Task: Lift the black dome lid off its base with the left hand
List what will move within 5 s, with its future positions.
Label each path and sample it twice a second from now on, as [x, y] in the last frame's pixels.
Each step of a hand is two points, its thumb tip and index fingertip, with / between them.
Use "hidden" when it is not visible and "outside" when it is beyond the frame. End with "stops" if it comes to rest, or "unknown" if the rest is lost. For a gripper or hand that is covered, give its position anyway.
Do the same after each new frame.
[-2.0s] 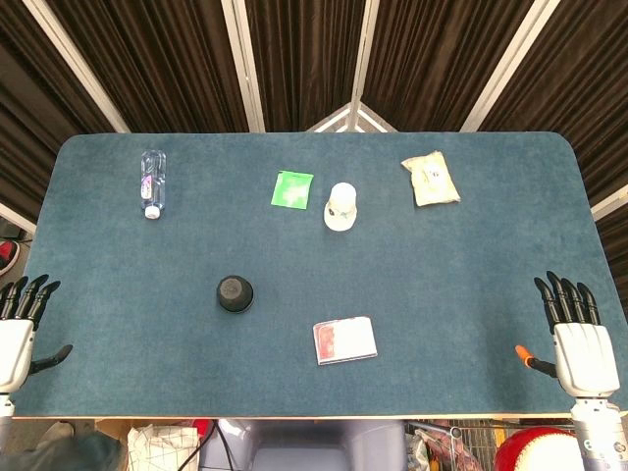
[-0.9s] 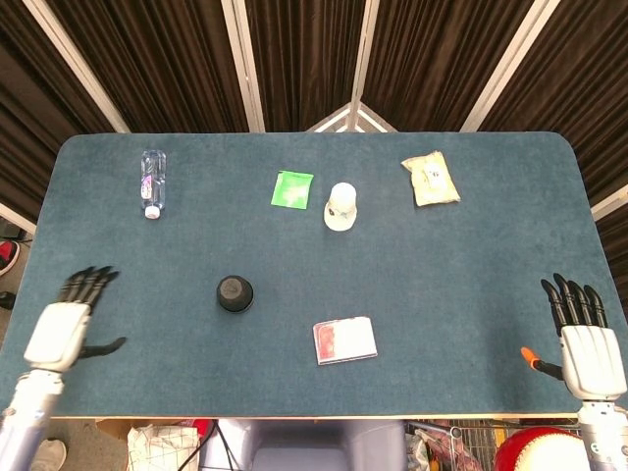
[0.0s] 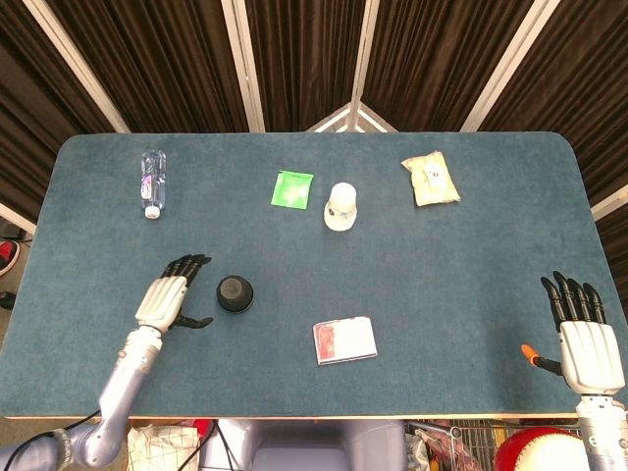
black dome lid: [234, 293] [234, 293] [234, 293] [234, 293] [234, 293] [238, 295] [244, 288] [241, 291] [234, 297] [234, 307] [212, 287]
black round base with dice: [235, 296] [235, 296] [235, 296] [235, 296] [235, 296] [240, 297] [245, 290] [242, 293] [236, 299] [238, 309] [214, 288]
left hand: [213, 319]/[211, 258] [229, 323]/[229, 264] [241, 322]/[240, 264] [241, 319]/[240, 263] [238, 317]/[239, 266] [241, 316]/[242, 276] [245, 311]/[250, 268] [238, 312]/[247, 267] [231, 320]/[242, 277] [229, 336]/[237, 283] [211, 313]/[223, 267]
right hand: [522, 345]/[542, 278] [522, 344]/[541, 277] [520, 347]/[538, 279] [520, 347]/[537, 280] [518, 347]/[535, 280] [517, 347]/[533, 280] [515, 348]/[532, 281] [513, 350]/[530, 282] [512, 349]/[528, 282] stops

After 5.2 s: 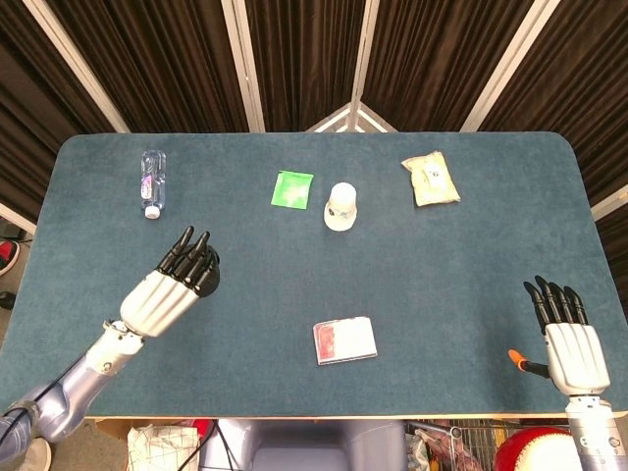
black dome lid: [196, 271] [224, 296] [205, 282] [195, 272] [192, 281] [196, 285] [212, 288] [220, 293] [220, 296] [217, 298] [216, 299]
black round base with dice: [197, 272] [229, 298] [208, 284] [197, 273] [194, 282] [198, 287] [214, 290] [221, 296] [221, 298] stops
left hand: [199, 293]/[214, 254] [229, 325]/[234, 270] [203, 309]/[217, 260] [187, 296]/[207, 252] [188, 304]/[201, 259] [196, 309]/[202, 262] [211, 310]/[218, 266] [217, 315]/[226, 272] [217, 317]/[226, 274] [214, 320]/[225, 278] [213, 322]/[227, 278]

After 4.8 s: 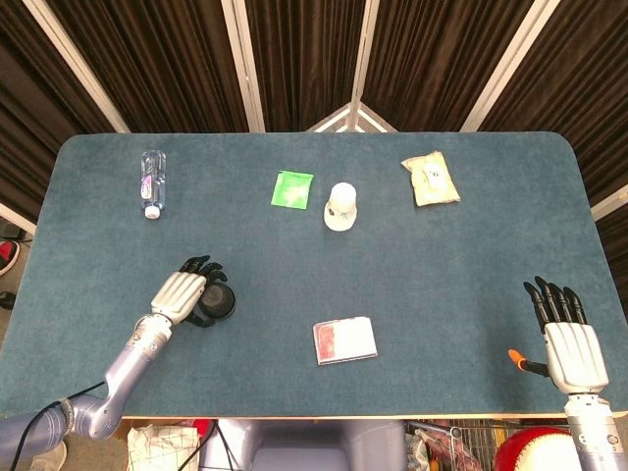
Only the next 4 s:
black dome lid: [216, 299] [216, 299] [216, 299] [215, 299] [235, 296] [253, 300] [286, 306] [302, 309] [305, 308]
black round base with dice: [218, 301] [218, 301] [218, 301] [218, 301] [238, 300] [240, 297] hidden [240, 297] [240, 297]
left hand: [213, 322]/[227, 279] [214, 322]/[229, 277] [214, 322]/[228, 281] [208, 319]/[224, 282] [233, 317]/[243, 277] [248, 321]/[261, 280] [282, 325]/[292, 286] [297, 328]/[312, 289] [298, 330]/[317, 266]

